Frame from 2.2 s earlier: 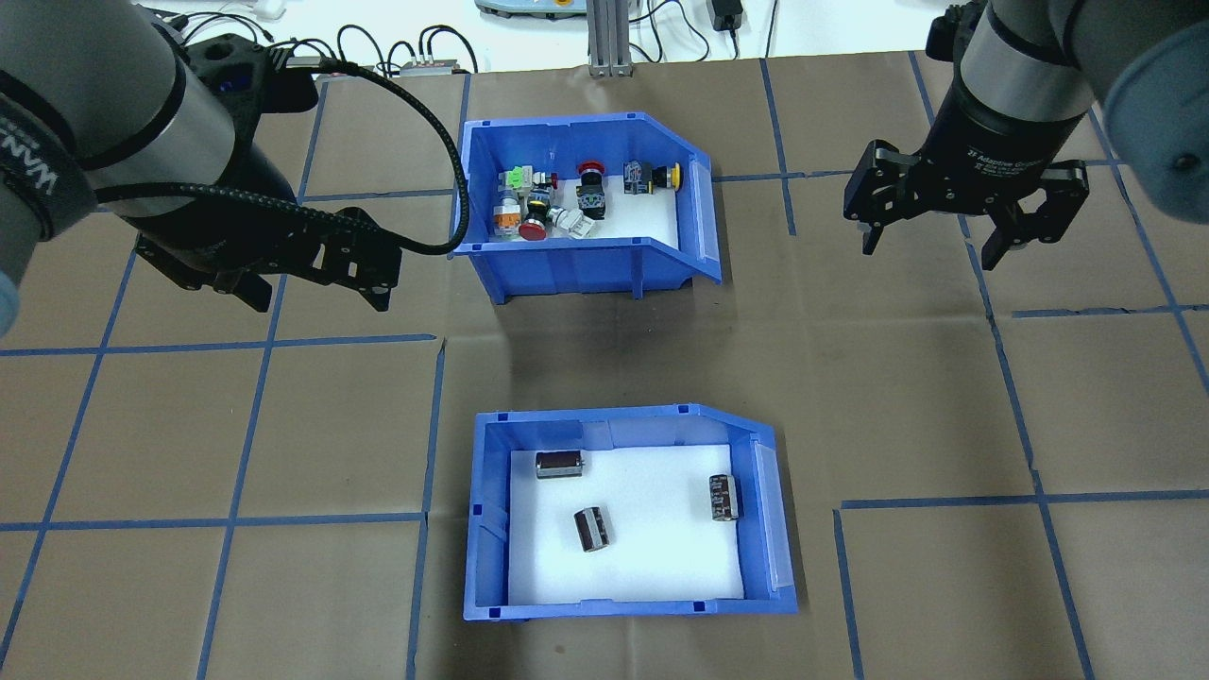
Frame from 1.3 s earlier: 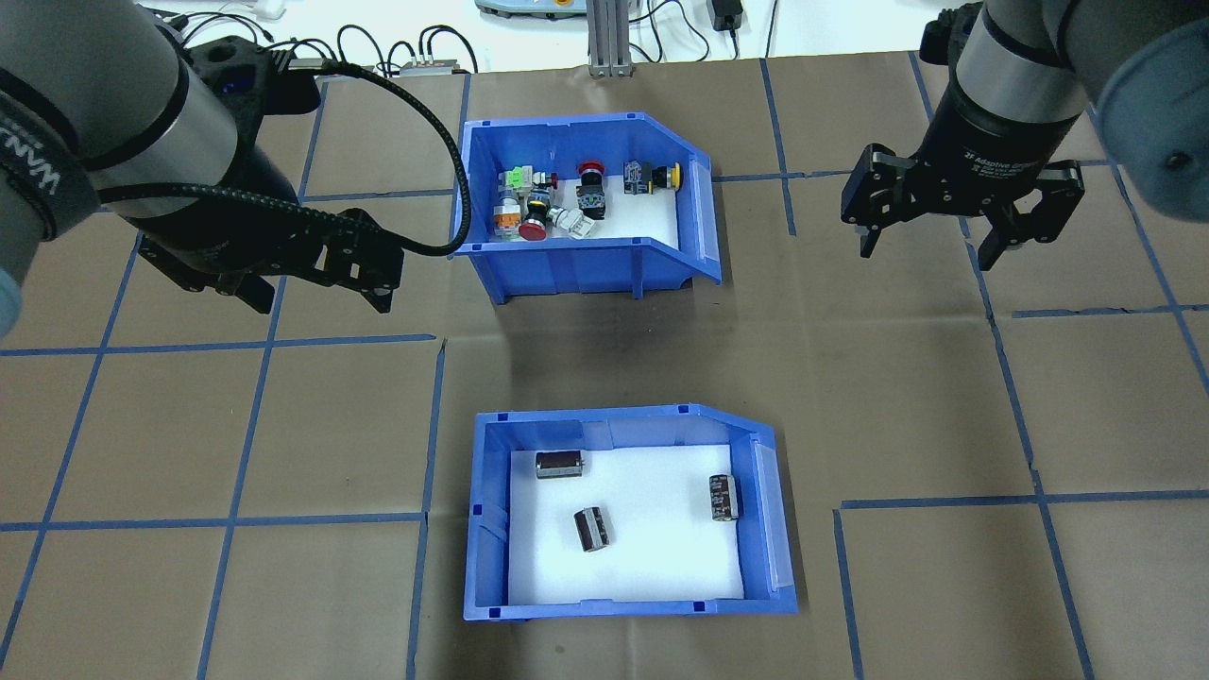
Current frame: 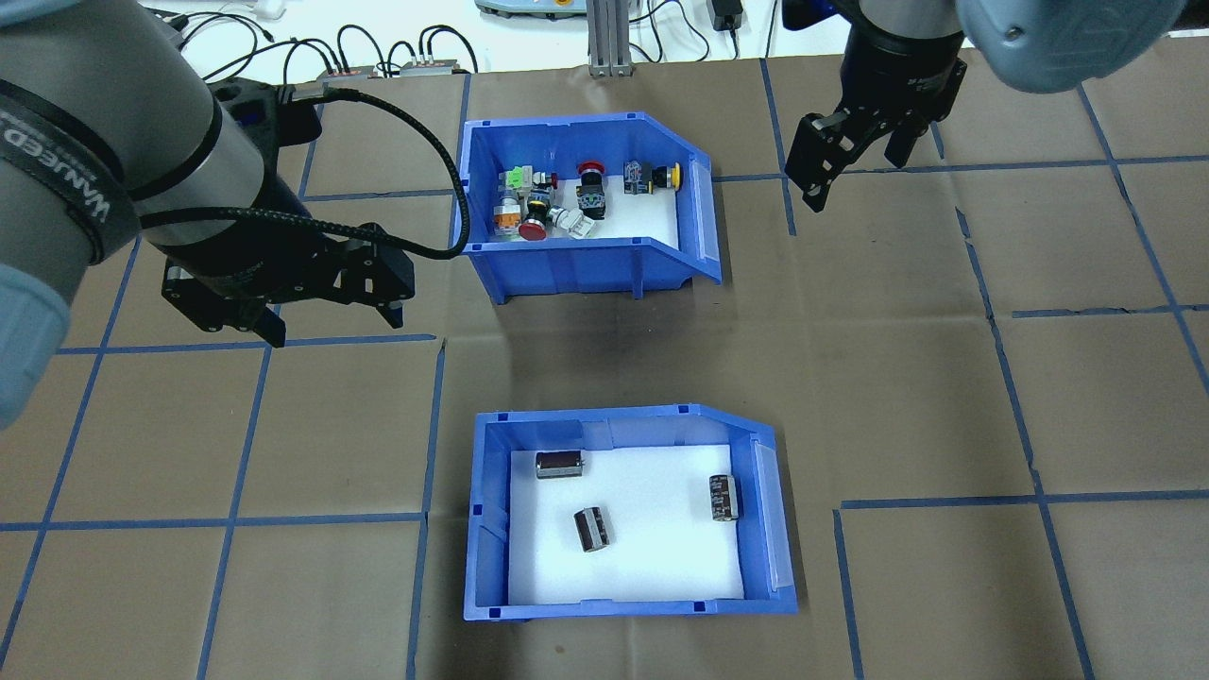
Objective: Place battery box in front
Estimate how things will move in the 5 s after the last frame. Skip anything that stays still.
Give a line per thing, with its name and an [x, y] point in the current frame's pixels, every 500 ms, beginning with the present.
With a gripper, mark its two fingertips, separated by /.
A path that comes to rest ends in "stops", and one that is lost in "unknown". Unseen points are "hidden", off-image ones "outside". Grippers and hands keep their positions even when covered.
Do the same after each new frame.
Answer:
blue bin with black batteries: [627, 512] [627, 512] [627, 512] [627, 512] [627, 512] [627, 512] [629, 510] [630, 504] [624, 478] [545, 414] [492, 318]
blue bin with colorful push buttons: [586, 206] [586, 206] [586, 206] [586, 206] [586, 206] [586, 206] [588, 198] [601, 182] [698, 143] [822, 129] [921, 156]
robot's left gripper: [288, 337]/[395, 320] [329, 402]/[422, 344] [440, 517]/[495, 425] [513, 633]/[524, 530] [567, 673]/[565, 577] [586, 675]/[582, 583] [594, 635]/[593, 610] [602, 609]/[602, 609] [592, 578]/[592, 578] [506, 507]/[506, 507] [436, 403]/[436, 403]
robot's right gripper: [812, 204]/[888, 164] [723, 205]/[766, 147] [625, 226]/[638, 160] [572, 248]/[576, 182] [556, 275]/[559, 214] [556, 287]/[559, 256] [555, 266]/[555, 262] [567, 232]/[567, 229] [664, 191]/[664, 188] [795, 178]/[794, 175] [914, 203]/[914, 199]

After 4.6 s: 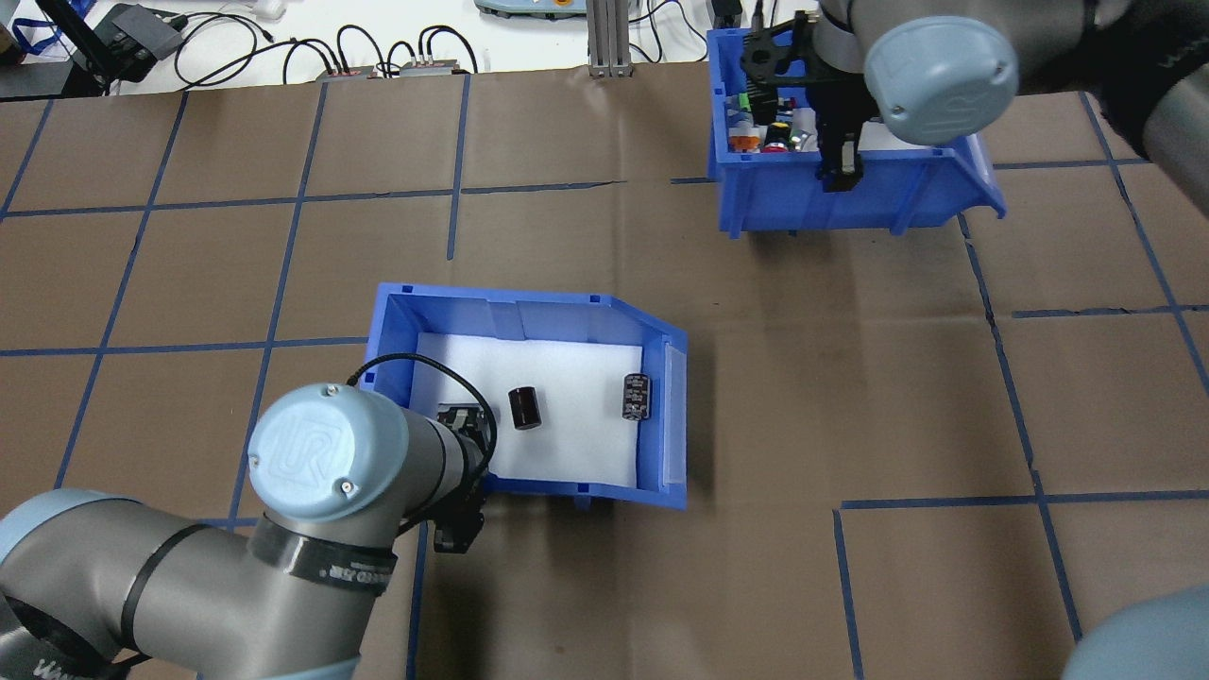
blue bin with black batteries: [527, 393] [481, 296] [533, 223] [588, 178] [618, 171] [632, 169] [622, 182] stops
blue bin with colorful push buttons: [850, 130] [942, 163] [969, 228] [979, 288] [979, 328] [972, 355] [966, 375] [922, 385] [845, 394] [766, 402] [703, 415]
robot's left gripper: [487, 486]/[487, 486] [433, 378]/[433, 378] [485, 269]/[485, 269] [557, 238]/[557, 238] [581, 232]/[581, 232] [600, 238]/[599, 224] [588, 261]/[583, 204] [553, 237]/[563, 175] [438, 217]/[507, 170] [323, 232]/[422, 227] [303, 279]/[405, 291]
robot's right gripper: [825, 181]/[824, 177] [933, 213]/[932, 210] [982, 291]/[981, 287] [1000, 348]/[998, 344] [997, 401]/[995, 397] [987, 432]/[986, 428] [981, 454]/[980, 449] [940, 463]/[939, 459] [850, 481]/[849, 477] [741, 486]/[741, 482] [669, 496]/[669, 492]

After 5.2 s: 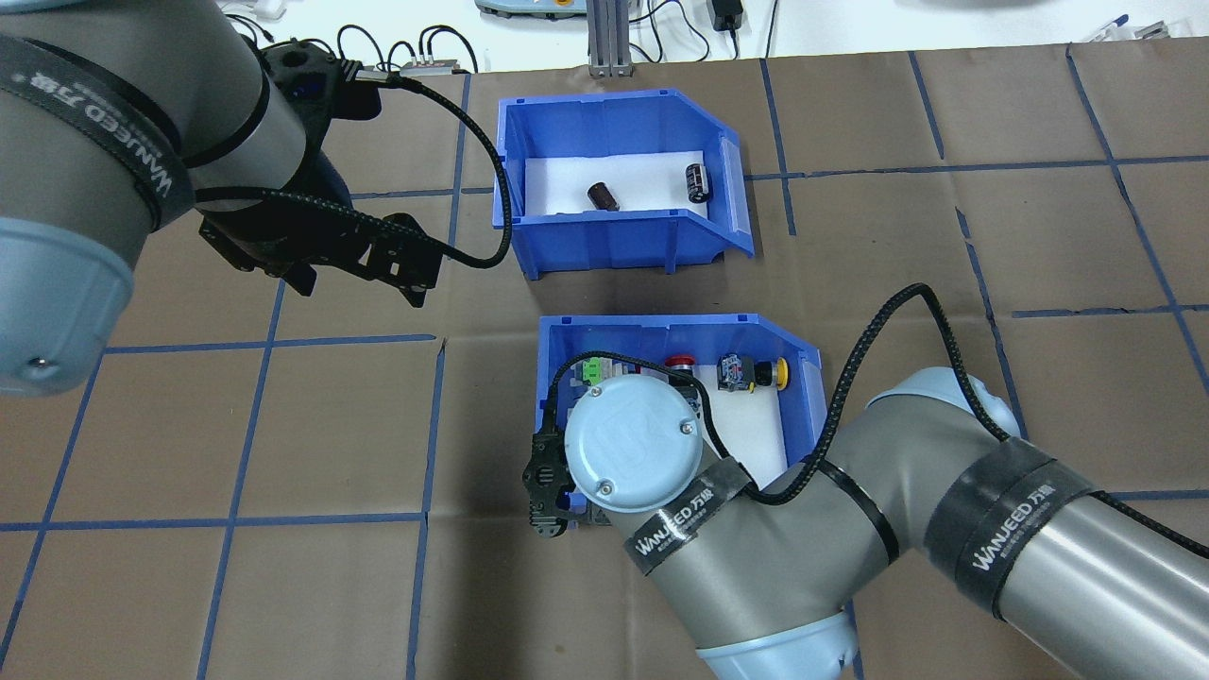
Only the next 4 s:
robot's left gripper: [316, 287]/[417, 298] [319, 290]/[420, 301] [292, 293]/[395, 299] stops
robot's right gripper: [656, 510]/[655, 489] [655, 557]/[654, 470] [666, 533]/[668, 443] [708, 440]/[729, 353] [759, 345]/[820, 284] [838, 264]/[933, 245] [851, 213]/[954, 215] [835, 207]/[936, 210] [833, 209]/[933, 212]

